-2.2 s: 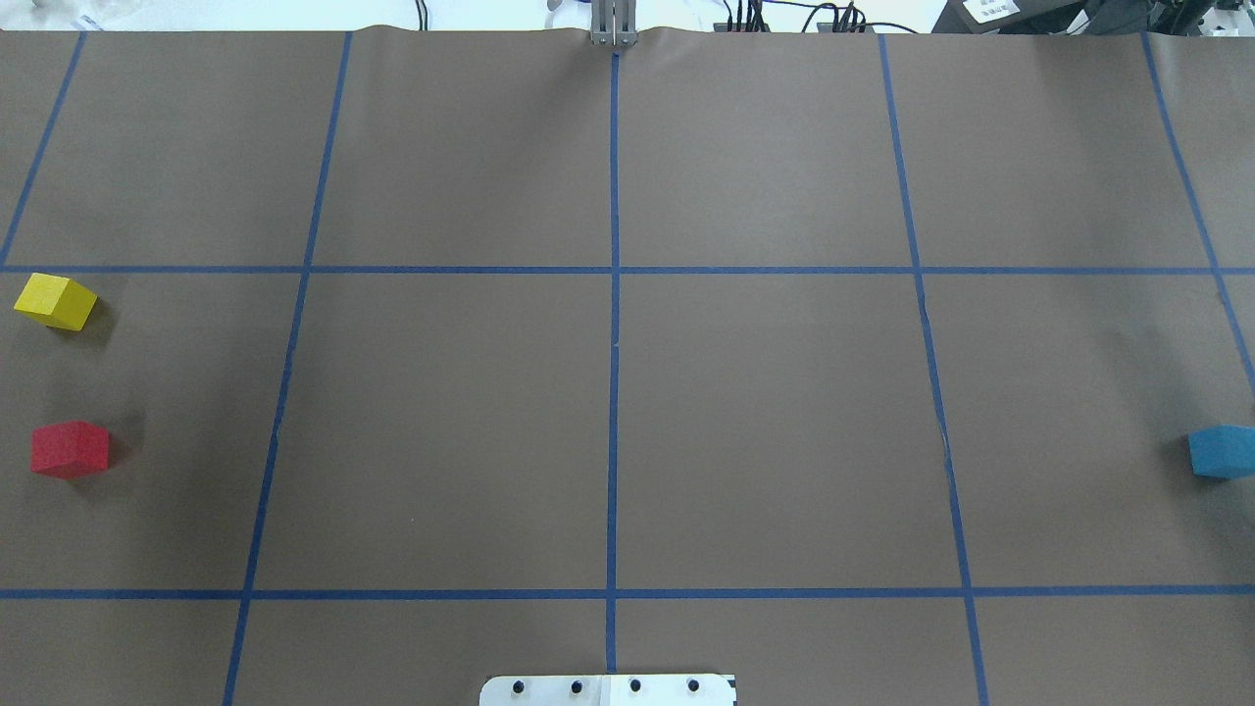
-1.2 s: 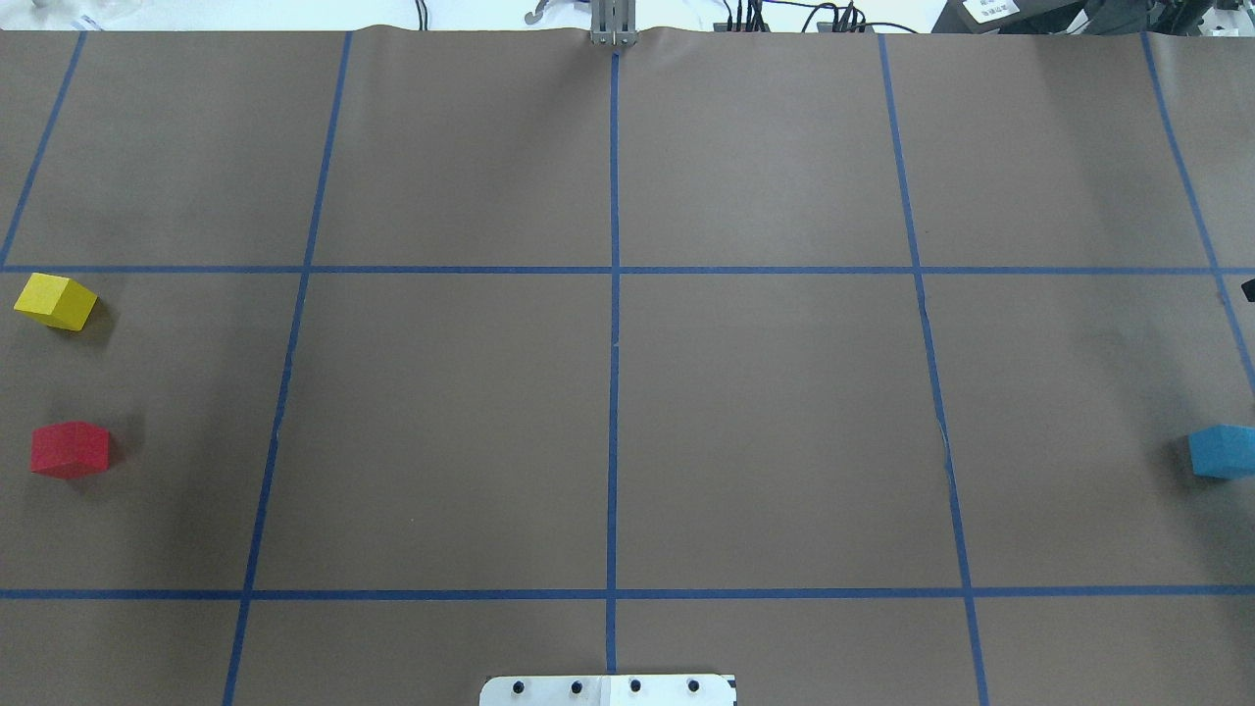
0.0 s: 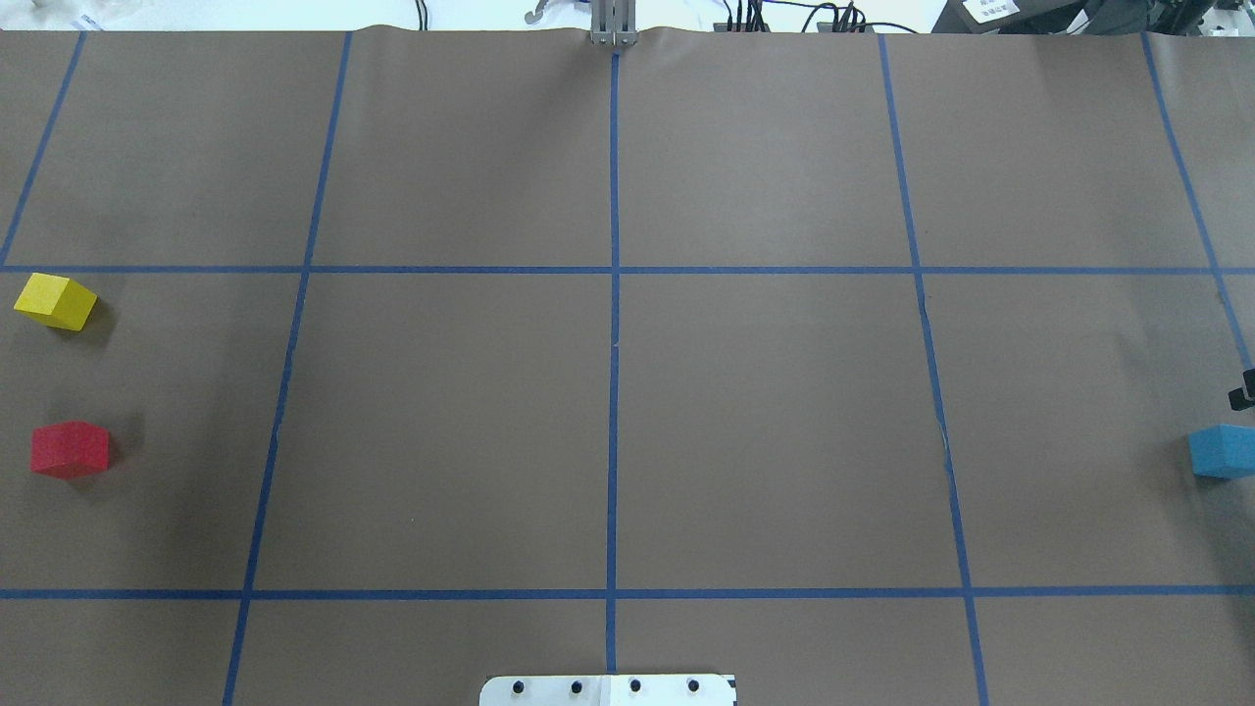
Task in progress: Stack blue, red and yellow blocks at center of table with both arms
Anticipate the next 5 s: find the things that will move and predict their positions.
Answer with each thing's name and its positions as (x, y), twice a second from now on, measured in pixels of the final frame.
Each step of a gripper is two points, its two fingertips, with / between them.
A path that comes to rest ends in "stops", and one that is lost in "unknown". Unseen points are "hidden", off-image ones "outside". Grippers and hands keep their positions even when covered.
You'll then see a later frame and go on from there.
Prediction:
blue block: (1224, 451) (1224, 451) (1224, 451) (1224, 451) (1224, 451) (1218, 445) (1183, 413) (1050, 334) (782, 295) (689, 307) (629, 323)
robot's right gripper: (1236, 401)/outside (1221, 423)/outside (1206, 437)/outside (1198, 443)/outside (1198, 450)/outside (1201, 452)/(1250, 455) (1162, 419)/(1203, 420) (979, 305)/(1021, 305) (726, 298)/(770, 300) (618, 317)/(658, 321) (607, 330)/(646, 334)

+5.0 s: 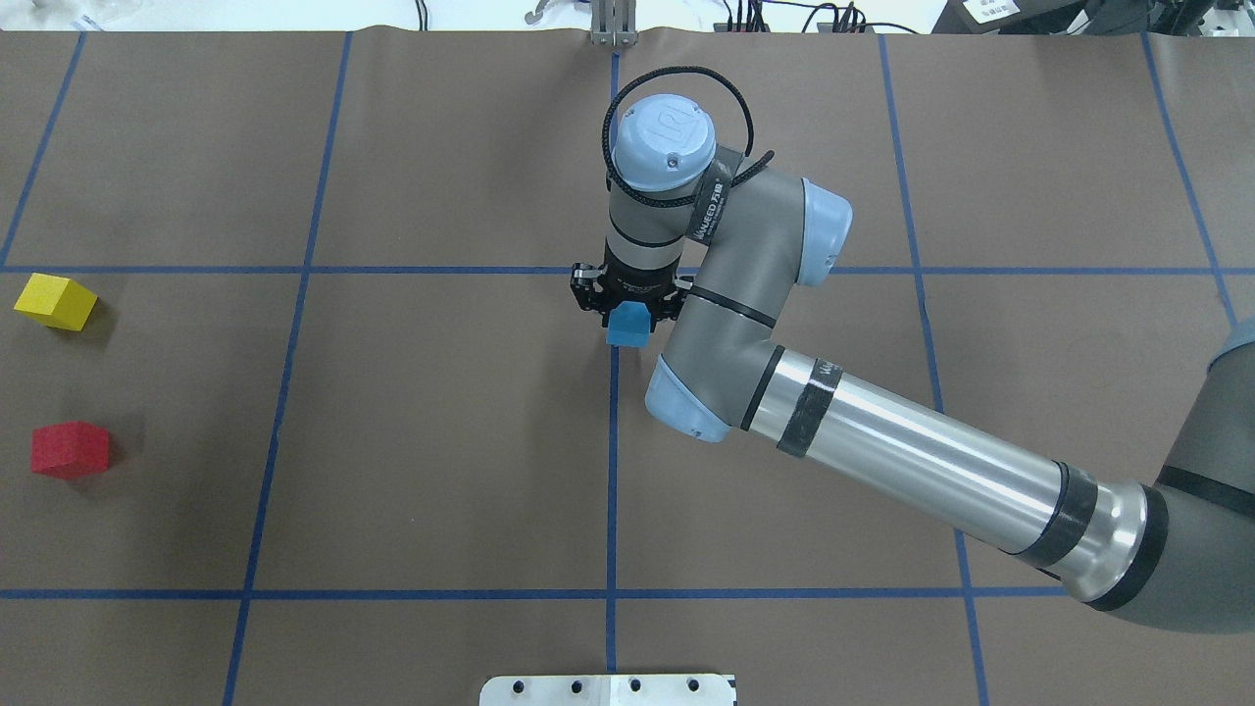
robot's left gripper: outside outside outside outside outside outside/(18, 310) (13, 420)/(90, 398) (13, 461)/(92, 440) (24, 467)/(101, 448) (34, 461)/(110, 444) (40, 460)/(109, 446)
robot's right gripper: (607, 328)/(646, 332) (602, 340)/(641, 343) (601, 343)/(640, 346) (592, 342)/(642, 346) (580, 329)/(651, 333) (650, 299)/(725, 309) (695, 298)/(769, 309) (703, 303)/(777, 314) stops

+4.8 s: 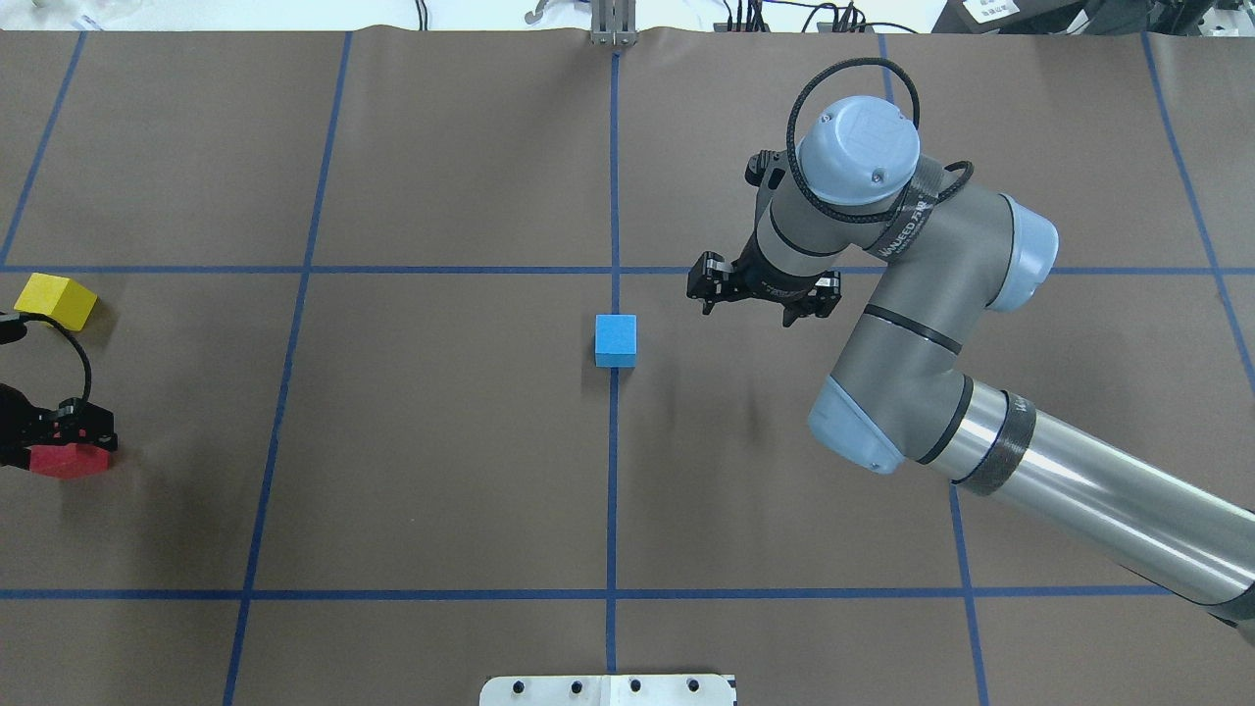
red block: (71, 449) (72, 451) (142, 409) (359, 337) (536, 280) (597, 279) (614, 304) (614, 305) (614, 314) stops
robot's left gripper: (39, 459)/(111, 444) (59, 458)/(104, 449) (140, 411)/(183, 403) (347, 338)/(391, 334) (525, 277)/(568, 281) (584, 281)/(626, 286) (596, 311)/(638, 314) (592, 311)/(634, 312) (594, 322)/(636, 323) stops
robot's right gripper: (709, 309)/(782, 319) (708, 307)/(781, 318) (729, 301)/(803, 311) (842, 289)/(916, 293) (964, 287)/(1039, 289) (1025, 291)/(1102, 298) stops

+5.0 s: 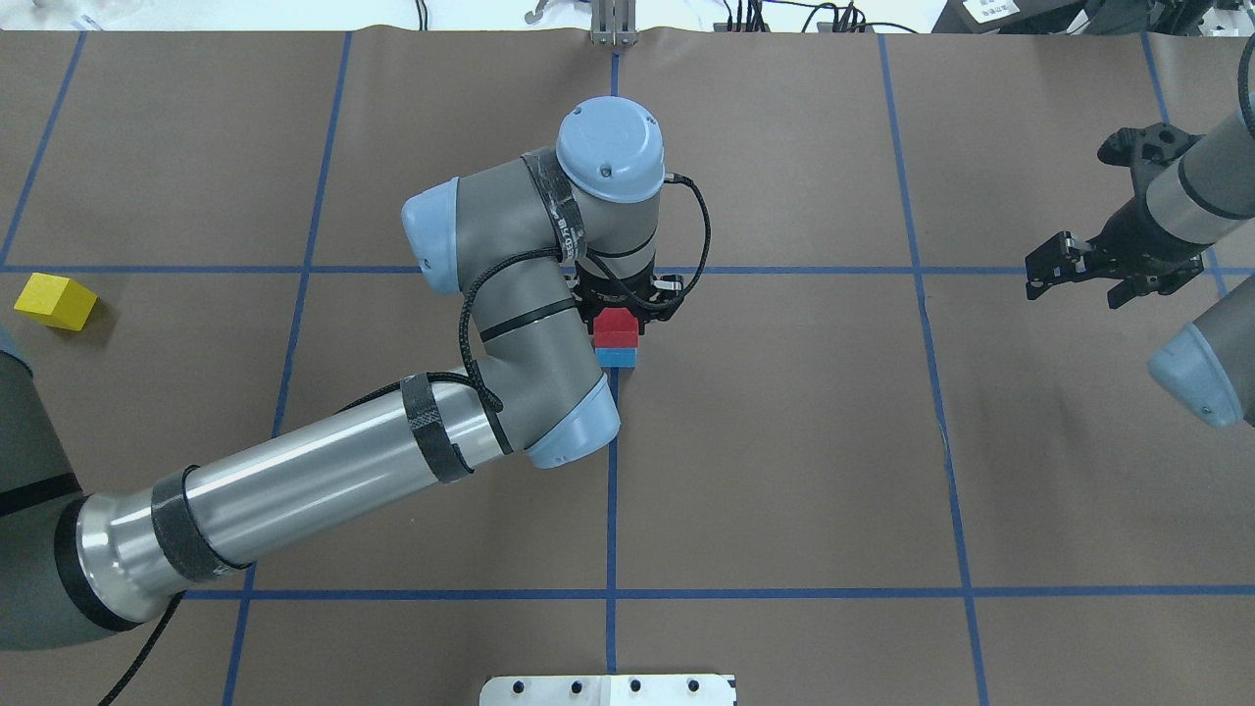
robot's left gripper: (596, 327)/(638, 328) (596, 331)/(638, 332) (597, 332)/(639, 333) (597, 331)/(639, 333) (597, 331)/(639, 332) (597, 330)/(639, 331) (596, 328)/(639, 330) (596, 327)/(638, 329) (593, 327)/(638, 328) (582, 321)/(652, 324) (545, 292)/(624, 294)

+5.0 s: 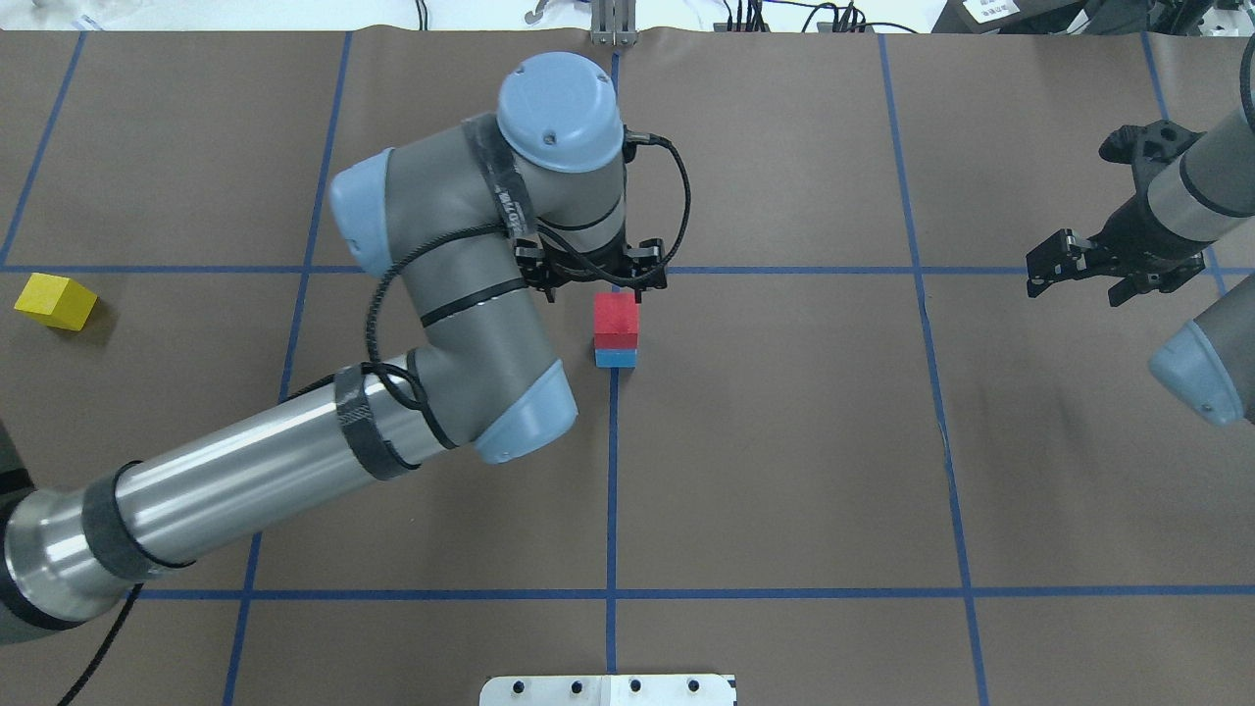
yellow block: (55, 302) (55, 302) (55, 302) (55, 302) (55, 302) (55, 302) (55, 302) (55, 302) (109, 269) (299, 263) (515, 270)
robot's left gripper: (557, 296)/(635, 298) (324, 234)/(399, 252) (89, 220)/(154, 248) outside/(59, 286) outside/(64, 288) (3, 275)/(71, 286) (18, 285)/(85, 296) (36, 295)/(96, 306) (90, 277)/(128, 282) (296, 234)/(338, 231) (503, 274)/(549, 270)
robot's right gripper: (1032, 292)/(1108, 299) (1034, 290)/(1110, 298) (1032, 288)/(1108, 295) (1029, 285)/(1105, 292) (1029, 286)/(1105, 293) (1029, 285)/(1105, 293) (1029, 285)/(1105, 292) (1030, 285)/(1106, 293) (1030, 285)/(1106, 293) (1040, 274)/(1116, 283) (1059, 271)/(1135, 281)

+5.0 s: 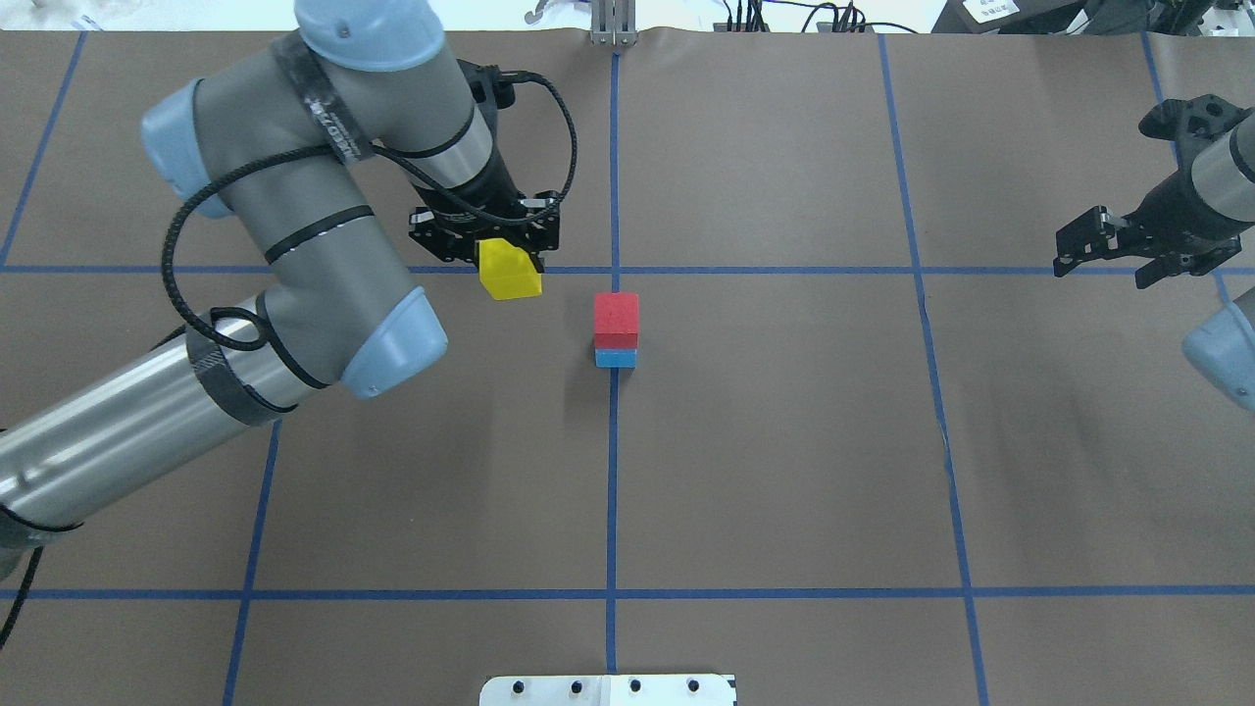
yellow block: (510, 269) (569, 287) (623, 304) stops
robot's left gripper: (489, 270)/(535, 266) (594, 302)/(640, 298) stops

